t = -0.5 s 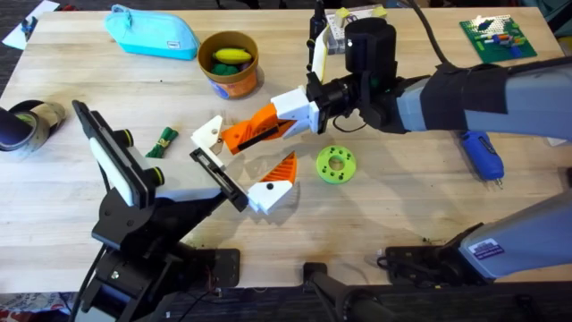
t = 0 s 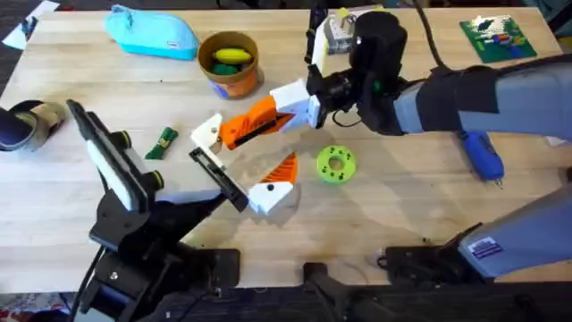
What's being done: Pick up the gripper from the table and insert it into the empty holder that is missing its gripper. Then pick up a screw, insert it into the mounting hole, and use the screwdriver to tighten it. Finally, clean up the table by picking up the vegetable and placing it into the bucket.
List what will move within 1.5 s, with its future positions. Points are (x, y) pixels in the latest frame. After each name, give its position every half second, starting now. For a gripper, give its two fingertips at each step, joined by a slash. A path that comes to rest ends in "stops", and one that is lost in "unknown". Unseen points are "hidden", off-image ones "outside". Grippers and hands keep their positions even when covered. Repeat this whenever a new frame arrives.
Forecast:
left gripper: (220, 115)/(295, 151) (236, 124)/(305, 167) (231, 122)/(300, 160) (229, 121)/(299, 158)
right gripper: (230, 148)/(235, 139) (224, 158)/(231, 148) (220, 156)/(226, 147) (217, 154)/(224, 146)

